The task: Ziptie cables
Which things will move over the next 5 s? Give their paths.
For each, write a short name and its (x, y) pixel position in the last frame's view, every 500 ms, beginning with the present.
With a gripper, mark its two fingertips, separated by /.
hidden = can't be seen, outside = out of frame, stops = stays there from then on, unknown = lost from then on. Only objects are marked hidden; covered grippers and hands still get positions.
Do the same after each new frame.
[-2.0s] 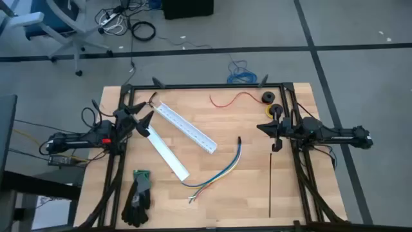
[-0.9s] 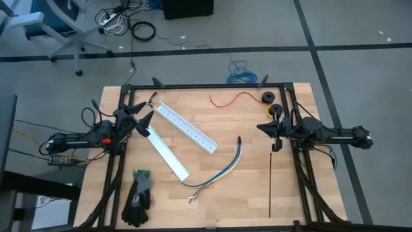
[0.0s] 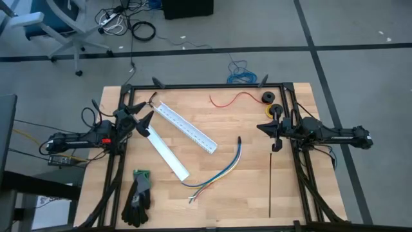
robot's left gripper: (147, 103)/(154, 112) (146, 103)/(154, 112) (146, 103)/(154, 112) (146, 102)/(153, 111) (148, 104)/(154, 113) (167, 113)/(170, 119) (202, 129)/(204, 136) (228, 142)/(231, 149) (236, 150)/(240, 156) (237, 154)/(240, 160) (247, 160)/(249, 166)

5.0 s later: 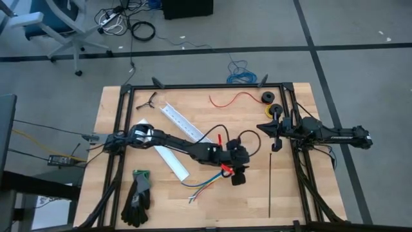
robot's left gripper: (247, 160)/(249, 166) (213, 156)/(214, 163) (213, 151)/(215, 157) (221, 127)/(224, 132) (230, 138)/(232, 144) (214, 139)/(215, 144) (197, 130)/(199, 136) (194, 135)/(196, 141) (202, 137)/(203, 143) (211, 141)/(211, 147) (213, 141)/(213, 147)
robot's right gripper: (258, 126)/(258, 126) (258, 126)/(258, 126) (258, 126)/(258, 126) (258, 126)/(258, 126) (258, 126)/(258, 126) (258, 125)/(258, 125) (250, 133)/(250, 133) (227, 147)/(227, 147) (251, 157)/(251, 157) (270, 164)/(270, 164) (272, 157)/(274, 156)

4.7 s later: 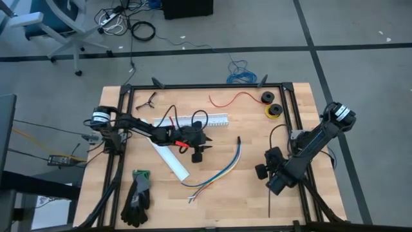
black zip tie: (270, 185) (270, 185) (270, 185) (271, 184) (274, 183) (277, 182) (278, 182) (278, 181) (259, 179) (238, 177) (238, 177)
robot's left gripper: (213, 140)/(213, 146) (212, 141)/(213, 147) (212, 141)/(213, 147) (212, 141)/(213, 147) (212, 141)/(213, 147) (210, 141)/(211, 147) (211, 142)/(211, 148) (211, 143)/(211, 149) (206, 138)/(206, 143) (199, 140)/(199, 145) (209, 143)/(209, 149)
robot's right gripper: (271, 161)/(271, 161) (271, 156)/(274, 155) (270, 155)/(275, 154) (270, 155)/(271, 154) (266, 152)/(266, 152) (265, 151)/(266, 151) (266, 150)/(270, 149) (265, 150)/(265, 150) (257, 147)/(257, 147) (260, 153)/(260, 153) (266, 152)/(266, 152)

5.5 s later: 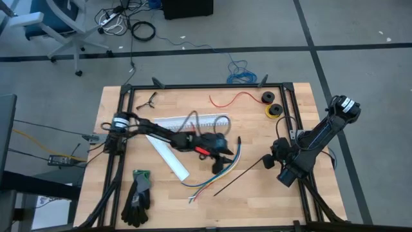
black zip tie: (238, 177) (238, 177) hidden hidden hidden hidden (191, 173) (179, 156) (179, 148) (183, 146) (189, 147)
robot's left gripper: (235, 154)/(235, 161) (255, 161)/(256, 168) (256, 156)/(258, 161) (253, 154)/(253, 154) (245, 144)/(245, 144) (240, 157)/(240, 157) (216, 156)/(216, 156) (197, 145)/(197, 145) (197, 134)/(197, 134) (199, 131)/(199, 131) (206, 132)/(206, 132)
robot's right gripper: (272, 146)/(272, 146) (272, 148)/(272, 148) (271, 152)/(271, 152) (271, 153)/(271, 153) (268, 154)/(268, 154) (267, 155)/(267, 155) (262, 159)/(262, 159) (237, 152)/(237, 152) (214, 130)/(214, 130) (211, 132)/(211, 132) (211, 133)/(211, 129)

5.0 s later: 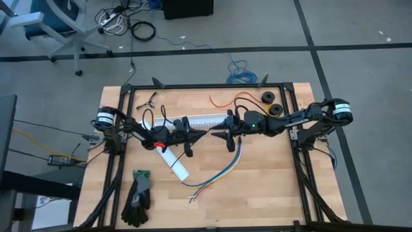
black zip tie: (189, 147) (191, 144) (192, 144) (192, 144) (192, 143) (193, 142) (193, 142) (194, 141) (195, 139) (196, 143) (199, 144)
robot's left gripper: (206, 132)/(206, 132) (207, 130)/(207, 130) (209, 130)/(209, 130) (209, 130)/(209, 131) (212, 131)/(212, 134) (218, 130)/(218, 133) (217, 129)/(217, 131) (217, 128)/(217, 131) (215, 126)/(215, 128) (215, 126)/(215, 126) (216, 123)/(216, 123)
robot's right gripper: (211, 133)/(212, 128) (211, 130)/(211, 125) (211, 129)/(211, 126) (211, 128)/(211, 128) (212, 129)/(212, 129) (212, 130)/(212, 130) (212, 129)/(212, 129) (213, 130)/(213, 130) (214, 128)/(214, 128) (214, 128)/(214, 128) (214, 124)/(214, 119)

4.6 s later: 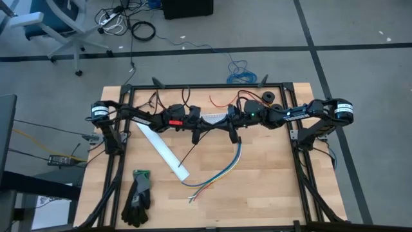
black zip tie: (196, 144) (200, 144) (200, 141) (201, 138) (202, 135) (203, 134) (205, 132) (204, 132) (206, 142) (206, 145) (206, 146)
robot's left gripper: (215, 126)/(215, 126) (215, 121)/(215, 121) (210, 117)/(210, 117) (208, 111)/(208, 111) (208, 109)/(208, 109) (207, 107)/(207, 107) (208, 105)/(208, 105) (212, 117)/(212, 117) (215, 132)/(215, 132) (214, 137)/(214, 137) (213, 138)/(213, 138)
robot's right gripper: (214, 127)/(214, 126) (215, 121)/(215, 115) (220, 131)/(220, 124) (211, 141)/(210, 137) (202, 147)/(201, 146) (201, 152)/(199, 151) (201, 153)/(201, 153) (202, 148)/(202, 148) (211, 153)/(211, 153) (211, 153)/(211, 153) (213, 149)/(213, 149)

